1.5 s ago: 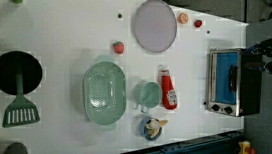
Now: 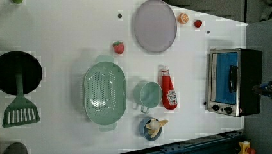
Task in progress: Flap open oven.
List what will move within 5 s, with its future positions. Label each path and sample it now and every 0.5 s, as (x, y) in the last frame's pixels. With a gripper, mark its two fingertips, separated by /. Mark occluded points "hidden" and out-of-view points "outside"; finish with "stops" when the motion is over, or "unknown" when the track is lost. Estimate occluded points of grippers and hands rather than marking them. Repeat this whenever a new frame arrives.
blue oven door with black handle: (225, 78) (225, 78) (225, 78) (225, 78) (225, 78) (223, 78) (221, 78) (217, 78) (207, 78) (203, 77) (203, 77)
robot gripper: (252, 89)/(255, 91) (258, 83)/(259, 85) (249, 81)/(251, 83) (234, 82)/(236, 84) (232, 81)/(233, 82) (227, 79)/(228, 81) (223, 78)/(224, 79) (214, 77)/(215, 78) (194, 77)/(195, 79) (187, 77)/(188, 79) (198, 70)/(199, 71)

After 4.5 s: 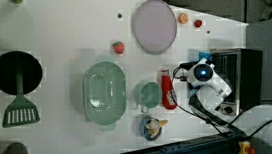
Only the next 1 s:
robot gripper: (187, 78)/(188, 80) (196, 70)/(198, 71) (228, 73)/(230, 71)

